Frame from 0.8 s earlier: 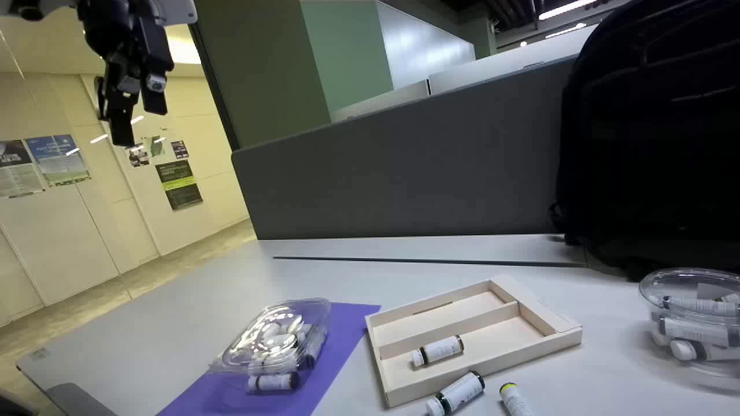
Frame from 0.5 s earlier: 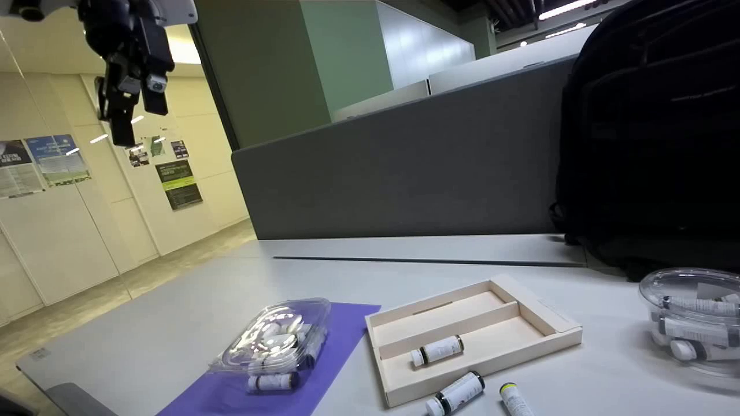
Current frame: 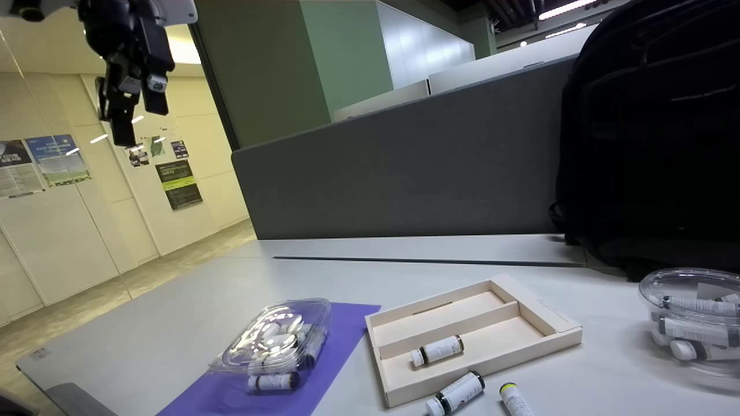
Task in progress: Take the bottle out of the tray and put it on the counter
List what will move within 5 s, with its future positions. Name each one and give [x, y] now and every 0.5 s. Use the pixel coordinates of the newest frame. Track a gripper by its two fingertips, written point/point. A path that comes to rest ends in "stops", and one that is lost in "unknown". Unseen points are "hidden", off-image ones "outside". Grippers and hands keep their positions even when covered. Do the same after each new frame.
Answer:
black robot gripper: [124, 146]/[157, 113] [192, 172]/[209, 144] [239, 212]/[243, 190] [284, 253]/[275, 238] [341, 287]/[326, 273] [395, 311]/[375, 293] [426, 329]/[390, 302] [453, 348]/[404, 312] [473, 378]/[431, 334] [470, 363]/[435, 325] [464, 367]/[435, 332]

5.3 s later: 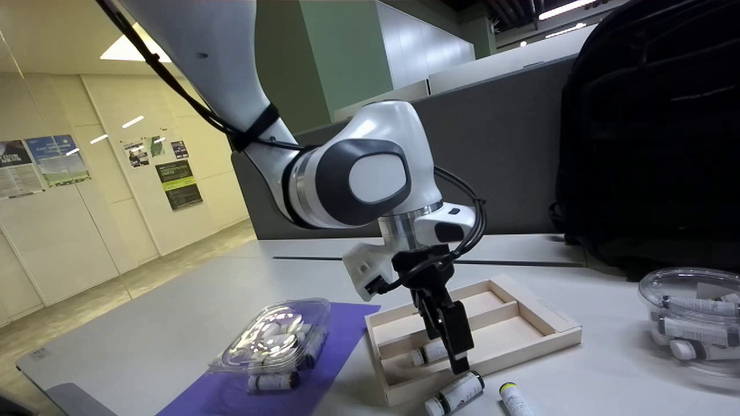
small bottle with white cap: [437, 351] [449, 346] [449, 346] [420, 350] [432, 337] [437, 332] [440, 330] [442, 327] [431, 350] [417, 378] [402, 407]
black robot gripper: [461, 372]/[435, 339] [456, 367]/[442, 346] [455, 366]/[440, 345] [456, 362]/[436, 334] [458, 344]/[436, 318] [458, 339]/[439, 316] [457, 338]/[443, 319] [457, 336]/[447, 323] [445, 358]/[436, 344] [431, 385]/[421, 369] [416, 411]/[406, 394]

